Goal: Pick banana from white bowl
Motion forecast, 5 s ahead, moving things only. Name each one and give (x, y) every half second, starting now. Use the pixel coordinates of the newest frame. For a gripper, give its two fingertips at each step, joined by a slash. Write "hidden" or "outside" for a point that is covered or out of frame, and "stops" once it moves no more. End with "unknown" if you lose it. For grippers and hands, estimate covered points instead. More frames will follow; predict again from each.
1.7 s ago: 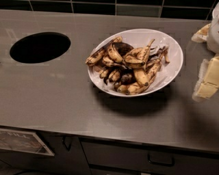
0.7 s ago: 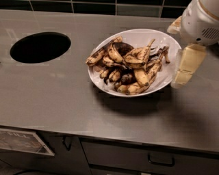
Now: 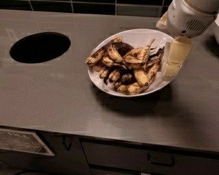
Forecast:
robot gripper: (166, 79)/(157, 27) (157, 76)/(145, 26) (149, 71)/(132, 24) (143, 66)/(121, 21) (141, 61)/(117, 15) (142, 61)/(114, 14) (145, 62)/(113, 13) (145, 62)/(108, 13) (144, 59)/(106, 12) (144, 57)/(104, 9) (143, 53)/(102, 4)

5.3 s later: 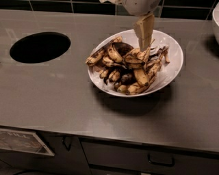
robot gripper: (143, 51)/(101, 1) (141, 48)/(96, 2) (140, 48)/(93, 6) (138, 47)/(91, 9) (137, 48)/(91, 12) (136, 49)/(91, 15) (137, 52)/(92, 19) (138, 55)/(94, 23) (138, 56)/(94, 26) (137, 56)/(95, 29) (134, 56)/(97, 35)

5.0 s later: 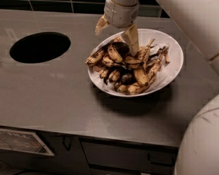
blackened curved banana: (119, 51) (117, 49) (115, 48) stops
brown-spotted curved banana: (134, 57) (132, 55) (130, 52) (128, 52) (130, 59) stops
robot gripper: (134, 56)/(97, 35) (131, 54)/(106, 41) (128, 51)/(107, 40) (128, 51)/(106, 38) (133, 54)/(102, 35) (139, 53)/(97, 29) (136, 52)/(96, 30) (134, 52)/(96, 31) (132, 52)/(95, 32) (132, 53)/(96, 34) (129, 52)/(101, 39)

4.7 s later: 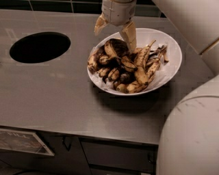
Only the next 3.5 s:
blackened curved banana: (116, 47) (115, 47) (116, 47) (116, 48) (116, 46) (117, 44) (118, 41) (120, 40)
robot gripper: (131, 53)/(96, 35) (128, 52)/(104, 41) (124, 51)/(107, 43) (120, 49)/(108, 44) (118, 48)/(109, 42) (118, 46)/(108, 39) (120, 43)/(110, 35) (123, 40)/(112, 32)

